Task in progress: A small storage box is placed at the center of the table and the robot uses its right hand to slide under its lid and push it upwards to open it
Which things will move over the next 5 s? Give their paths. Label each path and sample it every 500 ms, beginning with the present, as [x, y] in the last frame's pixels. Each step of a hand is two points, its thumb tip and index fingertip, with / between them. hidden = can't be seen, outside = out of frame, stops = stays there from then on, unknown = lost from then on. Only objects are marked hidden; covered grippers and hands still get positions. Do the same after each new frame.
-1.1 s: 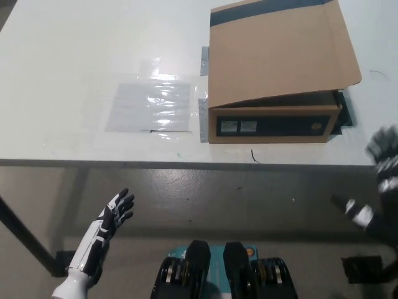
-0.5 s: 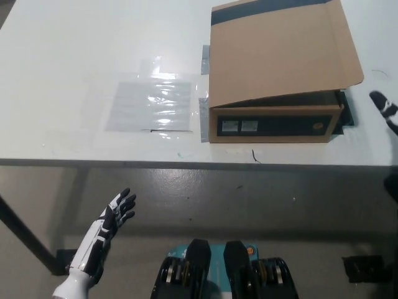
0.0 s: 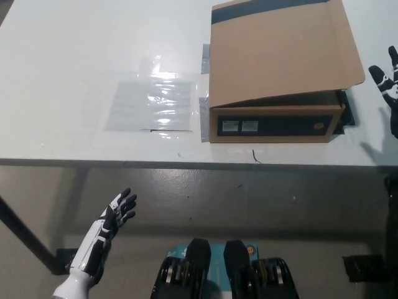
brown cardboard box lid: [282, 49] [282, 49] [282, 49] [282, 50] [280, 52] [278, 45] [276, 36] [267, 26] [226, 26] [170, 37] [138, 44]
left robot hand: [109, 207]/[129, 189] [110, 207]/[130, 189] [110, 207]/[130, 189] [110, 207]/[130, 189] [110, 207]/[130, 189] [110, 207]/[130, 189] [110, 207]/[130, 189] [110, 207]/[130, 189] [111, 206]/[131, 187] [113, 203]/[133, 185] [116, 199]/[136, 182]
right robot hand: [372, 68]/[392, 48] [391, 95]/[374, 66] [381, 97]/[366, 69] [367, 98]/[352, 72] [360, 99]/[347, 74] [347, 85]/[342, 63] [330, 67]/[330, 47] [312, 58]/[308, 31] [245, 63]/[239, 31] [162, 76]/[166, 55] [110, 74]/[126, 61]

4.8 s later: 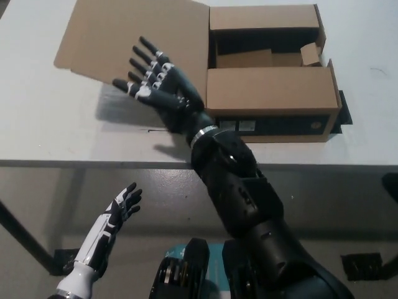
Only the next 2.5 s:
left robot hand: [115, 201]/[135, 184] [118, 197]/[137, 179] [118, 197]/[139, 179] [117, 204]/[137, 186] [115, 210]/[135, 192] [115, 211]/[136, 193]
right robot hand: [114, 82]/[129, 74] [104, 64]/[121, 40] outside [367, 183]/[397, 137] [342, 222]/[371, 177] [311, 256]/[338, 215]

